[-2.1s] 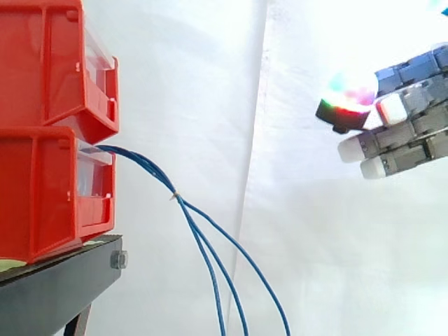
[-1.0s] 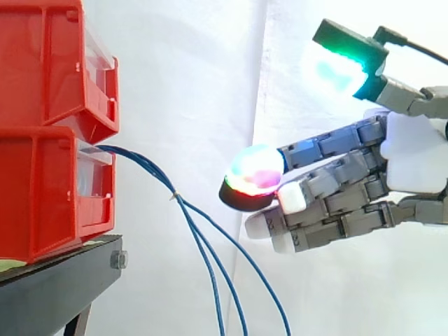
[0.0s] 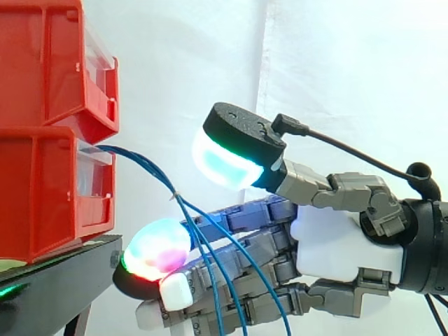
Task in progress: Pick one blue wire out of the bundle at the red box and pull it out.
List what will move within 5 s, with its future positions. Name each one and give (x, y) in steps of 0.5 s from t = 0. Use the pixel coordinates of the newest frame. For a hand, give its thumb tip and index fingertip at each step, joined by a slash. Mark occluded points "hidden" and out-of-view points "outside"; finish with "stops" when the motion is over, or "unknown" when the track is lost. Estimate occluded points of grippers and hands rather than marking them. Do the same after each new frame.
blue wire: (211, 220) (211, 220) (214, 219) (223, 213) (234, 215) (262, 206) (266, 202) (268, 199) (273, 197) (272, 199) (266, 202)
blue wire: (191, 221) (191, 221) (194, 220) (203, 218) (208, 214) (234, 204) (239, 200) (246, 202) (245, 199) (240, 200) (232, 204)
blue wire: (188, 218) (188, 218) (192, 218) (200, 214) (207, 212) (232, 204) (236, 199) (240, 197) (241, 196) (236, 196) (227, 197)
five-fingered robot hand: (200, 158)/(145, 232) (191, 176)/(149, 219) (188, 189)/(149, 208) (184, 181)/(151, 193) (193, 182)/(167, 195) (208, 160)/(194, 185) (202, 159)/(198, 181) (212, 169)/(199, 174) (205, 162)/(199, 173) (203, 154)/(197, 171) (205, 146)/(195, 169)

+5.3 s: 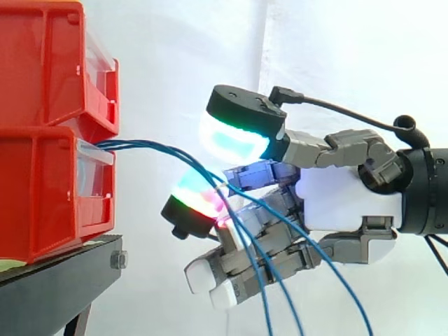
blue wire: (262, 204) (231, 213) (200, 223) (196, 221) (233, 203) (271, 184) (299, 167) (302, 138) (295, 116) (292, 111) (290, 111)
blue wire: (227, 207) (206, 214) (185, 221) (184, 219) (210, 202) (237, 185) (260, 169) (281, 156) (292, 145) (298, 138) (304, 133)
blue wire: (222, 197) (202, 208) (183, 218) (181, 217) (208, 199) (234, 181) (255, 164) (266, 148) (272, 138) (272, 133) (271, 130)
five-fingered robot hand: (206, 141)/(194, 167) (191, 161)/(176, 180) (177, 181)/(158, 194) (175, 184)/(155, 193) (191, 161)/(175, 171) (208, 139)/(195, 149) (223, 122)/(213, 134) (228, 90)/(220, 120) (235, 72)/(221, 109) (236, 75)/(221, 103) (230, 80)/(221, 100)

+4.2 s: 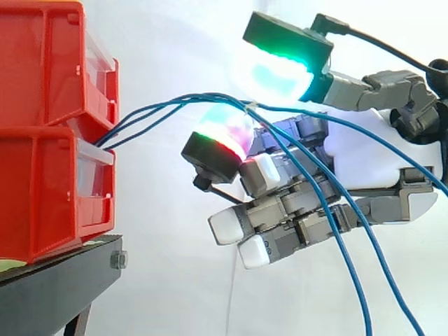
blue wire: (294, 111) (291, 111) (288, 111) (288, 106) (290, 107) (290, 114) (290, 124) (290, 133) (285, 132) (297, 125) (283, 126)
blue wire: (294, 141) (300, 136) (307, 131) (308, 133) (305, 134) (298, 135) (289, 135) (280, 136) (275, 132) (286, 129) (276, 125)
blue wire: (273, 135) (272, 132) (271, 129) (271, 129) (270, 129) (268, 128) (265, 127) (262, 125) (258, 120) (259, 118) (251, 112)
five-fingered robot hand: (239, 72)/(221, 105) (233, 77)/(221, 102) (227, 82)/(221, 99) (226, 70)/(221, 99) (239, 63)/(221, 99) (241, 69)/(222, 98) (239, 77)/(223, 98) (238, 85)/(224, 97) (237, 83)/(227, 96) (237, 74)/(225, 92) (233, 78)/(225, 90)

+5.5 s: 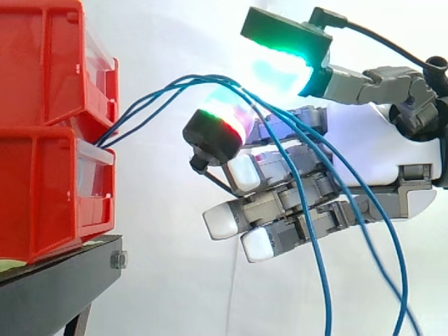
blue wire: (298, 122) (297, 120) (297, 117) (297, 116) (295, 116) (294, 116) (294, 116) (288, 118) (288, 117) (289, 115) (290, 112)
blue wire: (288, 123) (288, 120) (290, 117) (291, 116) (292, 117) (293, 117) (297, 119) (290, 122) (288, 121) (287, 119) (286, 116)
blue wire: (258, 112) (257, 115) (250, 115) (248, 114) (246, 114) (243, 114) (224, 125) (213, 120) (216, 123) (221, 129) (224, 133)
robot's hand: (270, 139) (270, 140) (261, 142) (261, 141) (262, 140) (262, 140) (261, 140) (261, 141) (267, 140) (269, 138) (270, 136)

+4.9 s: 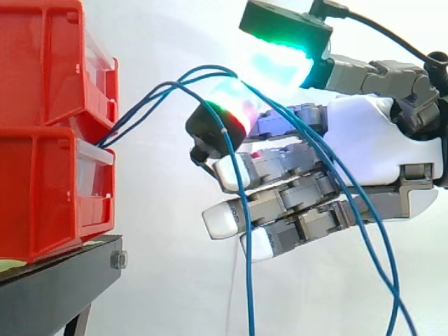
blue wire: (290, 113) (288, 108) (281, 76) (288, 71) (290, 76) (290, 75) (297, 104) (291, 112) (289, 110) (288, 108) (285, 108)
blue wire: (286, 118) (285, 111) (282, 90) (290, 109) (297, 119) (290, 121) (290, 116) (287, 115) (286, 112) (285, 109) (283, 109)
blue wire: (225, 134) (220, 129) (214, 131) (211, 137) (213, 140) (212, 141) (214, 141) (217, 137) (212, 133) (207, 130) (207, 129)
five-fingered robot hand: (238, 61)/(232, 79) (237, 56)/(231, 75) (229, 66)/(227, 72) (225, 56)/(218, 75) (226, 53)/(219, 78) (241, 33)/(215, 77) (243, 51)/(225, 77) (239, 59)/(227, 75) (238, 58)/(225, 72) stops

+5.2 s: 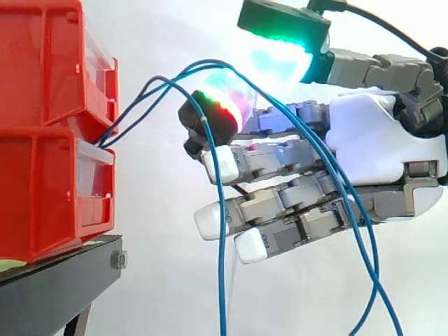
blue wire: (283, 108) (295, 148) (310, 156) (302, 162) (301, 160) (300, 158) (300, 161) stops
blue wire: (282, 108) (277, 145) (296, 155) (276, 163) (204, 197) (200, 202) (189, 206) stops
blue wire: (207, 129) (204, 165) (204, 185) (198, 192) (190, 199) stops
five-fingered robot hand: (236, 58)/(225, 70) (247, 104)/(239, 114) (281, 133)/(271, 137) (276, 146)/(270, 141) (275, 144)/(269, 140) (275, 142)/(268, 138) (275, 146)/(269, 141) stops

